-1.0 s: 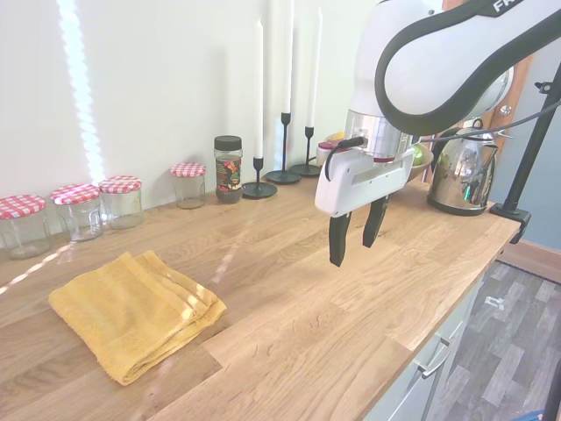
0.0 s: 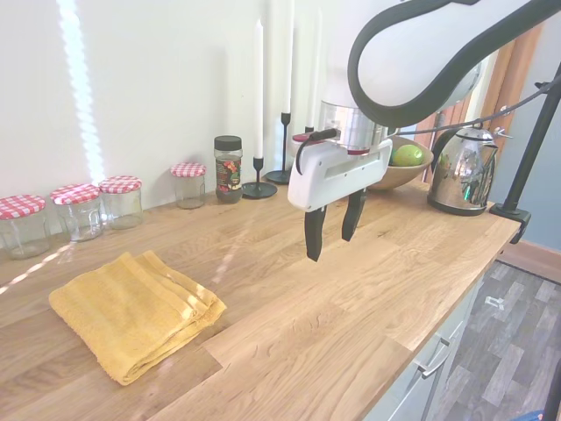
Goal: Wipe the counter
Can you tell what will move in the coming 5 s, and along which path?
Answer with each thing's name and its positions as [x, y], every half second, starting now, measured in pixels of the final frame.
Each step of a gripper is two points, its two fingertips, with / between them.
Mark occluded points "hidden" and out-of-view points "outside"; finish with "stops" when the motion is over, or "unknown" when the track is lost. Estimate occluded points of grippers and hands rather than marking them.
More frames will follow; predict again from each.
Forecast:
folded yellow towel: [136, 313] [136, 313] [136, 313] [136, 313] [135, 313] [134, 312] [143, 300] [153, 291] [171, 280] [194, 267] [239, 250]
robot gripper: [315, 261]/[346, 240] [251, 261]/[288, 238] [184, 272]/[228, 244] [156, 303]/[201, 268] [147, 321]/[189, 282] [145, 322]/[187, 282] [153, 308]/[180, 274] [166, 296]/[177, 271] [185, 284]/[194, 262] [209, 271]/[217, 251] [252, 255]/[261, 236]

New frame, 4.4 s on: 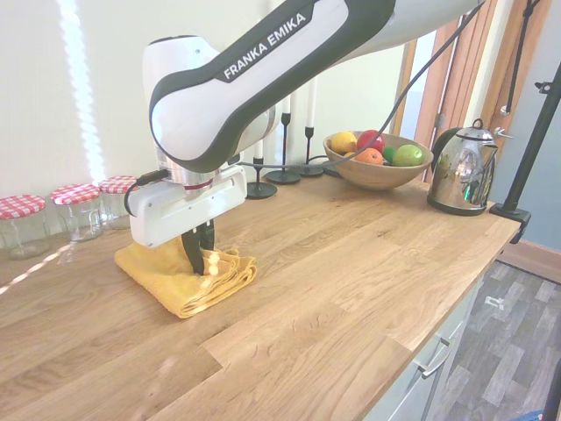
folded yellow towel: [185, 270] [230, 253] [275, 236] [310, 224] [330, 218] [310, 226] [276, 245] [249, 264] [224, 282] [207, 295] [190, 307]
robot gripper: [200, 275]/[208, 254] [244, 258]/[252, 239] [288, 241]/[297, 224] [322, 229]/[331, 213] [341, 224]/[350, 208] [322, 232]/[330, 215] [289, 249]/[298, 232] [264, 268]/[272, 249] [240, 286]/[248, 264] [224, 298]/[235, 273] [208, 310]/[222, 282]

